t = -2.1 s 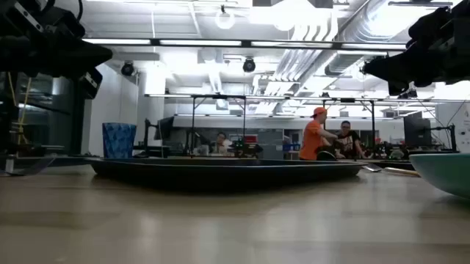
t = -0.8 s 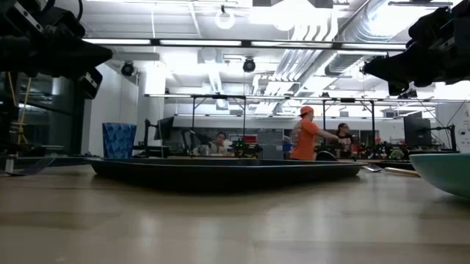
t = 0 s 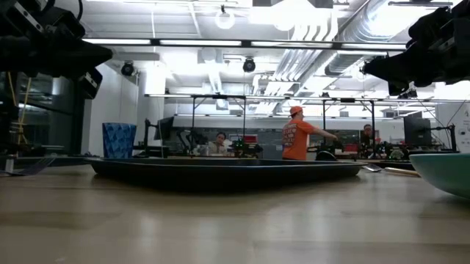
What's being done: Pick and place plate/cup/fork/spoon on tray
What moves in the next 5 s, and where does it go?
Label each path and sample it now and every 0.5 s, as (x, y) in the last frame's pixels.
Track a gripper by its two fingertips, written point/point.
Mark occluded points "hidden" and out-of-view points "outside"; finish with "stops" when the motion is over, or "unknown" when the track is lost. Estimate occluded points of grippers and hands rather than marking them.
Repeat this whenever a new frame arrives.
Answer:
robot's left gripper: (111, 55)/(111, 55) (111, 55)/(111, 55) (111, 55)/(111, 55) (111, 55)/(111, 55) (111, 55)/(111, 55) (111, 55)/(111, 55) (111, 55)/(111, 55) (111, 55)/(111, 55) (119, 13)/(119, 13) (130, 28)/(130, 21) (112, 45)/(129, 38)

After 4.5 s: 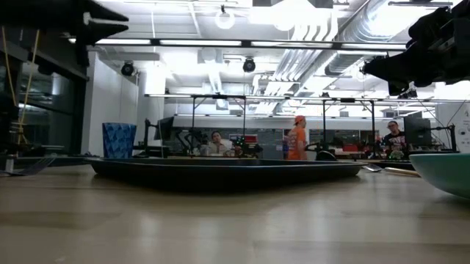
blue patterned cup: (119, 142) (119, 142) (119, 142) (119, 142) (119, 142) (119, 142) (119, 142) (119, 142) (124, 136) (169, 121) (237, 104)
robot's left gripper: (130, 28)/(130, 21) (112, 45)/(129, 38) (103, 86)/(122, 85) (109, 98)/(126, 98) (105, 105)/(121, 103) (108, 105)/(125, 103) (109, 118)/(126, 117) (119, 133)/(135, 134) (122, 139)/(125, 140) (186, 86)/(186, 86) (255, 79)/(255, 79)

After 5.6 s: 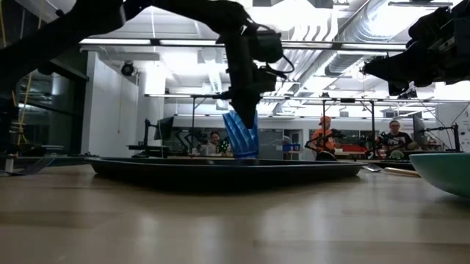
blue patterned cup: (242, 134) (248, 139) (252, 143) stops
robot's left gripper: (249, 127)/(249, 127) (251, 129)/(252, 128) (251, 124)/(261, 123) (251, 111)/(263, 108) (256, 68)/(268, 59) (264, 44)/(277, 31) outside outside outside outside outside
robot's right gripper: (364, 71)/(364, 71) (364, 71)/(364, 71) (364, 71)/(364, 71) (364, 71)/(364, 71) (364, 71)/(364, 71) (364, 71)/(364, 71) (364, 71)/(364, 71) (364, 71)/(364, 71) (385, 3)/(385, 3) (347, 62)/(347, 62) (358, 138)/(377, 138)

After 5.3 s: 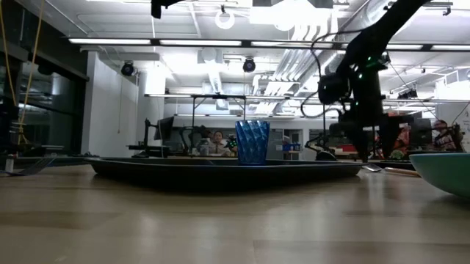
spoon with wooden handle: (392, 171) (392, 171) (389, 154) (355, 106) (317, 124) (314, 155) (314, 162) (312, 164) stops
robot's right gripper: (366, 159)/(386, 156) (377, 174)/(390, 172) (384, 152)/(385, 152) (339, 89)/(340, 89) (307, 129)/(307, 129) (302, 151)/(302, 151) (305, 160)/(305, 160) (304, 161)/(304, 161) (302, 160)/(307, 158) (316, 123)/(320, 125) (439, 91)/(436, 107)

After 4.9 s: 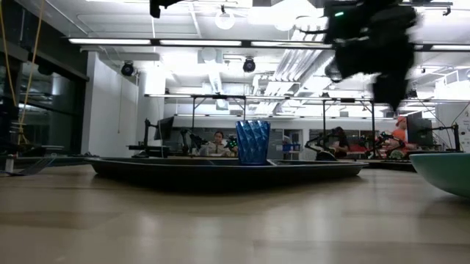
teal plate: (455, 174) (455, 174) (455, 174) (455, 174) (458, 172) (383, 31) (301, 86) (218, 141) (203, 155) (204, 158) (204, 159)
robot's right gripper: (400, 97)/(399, 110) outside/(459, 137) outside outside outside (371, 82)/(371, 82) (286, 116)/(286, 116) (271, 153)/(271, 153) (268, 152)/(270, 153) (266, 151)/(280, 159) (283, 123)/(293, 133)

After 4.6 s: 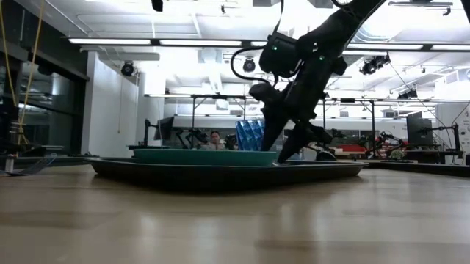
robot's left gripper: outside outside (190, 4)/outside (110, 66)/(130, 53) (27, 111)/(61, 105) (15, 121)/(51, 119) outside/(27, 146) outside/(7, 170) outside/(11, 179) outside/(11, 179) outside/(18, 180)
robot's right gripper: (267, 151)/(282, 159) (288, 112)/(297, 122) (293, 82)/(302, 90) stops

